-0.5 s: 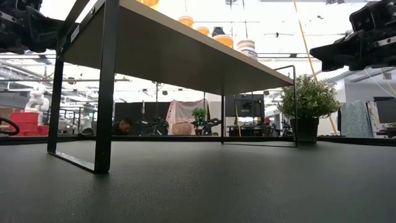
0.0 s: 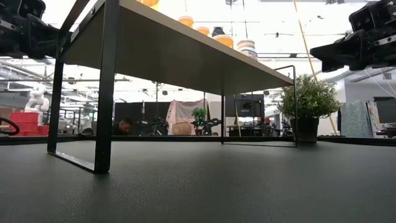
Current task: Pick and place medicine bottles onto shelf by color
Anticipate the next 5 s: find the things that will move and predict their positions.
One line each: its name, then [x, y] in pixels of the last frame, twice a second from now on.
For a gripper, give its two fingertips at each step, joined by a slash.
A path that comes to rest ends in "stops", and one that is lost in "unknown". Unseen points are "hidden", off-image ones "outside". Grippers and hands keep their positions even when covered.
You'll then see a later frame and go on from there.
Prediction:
left gripper: [84, 37]/[69, 57] [87, 42]/[72, 61] [89, 47]/[75, 64] [92, 51]/[79, 68] stops

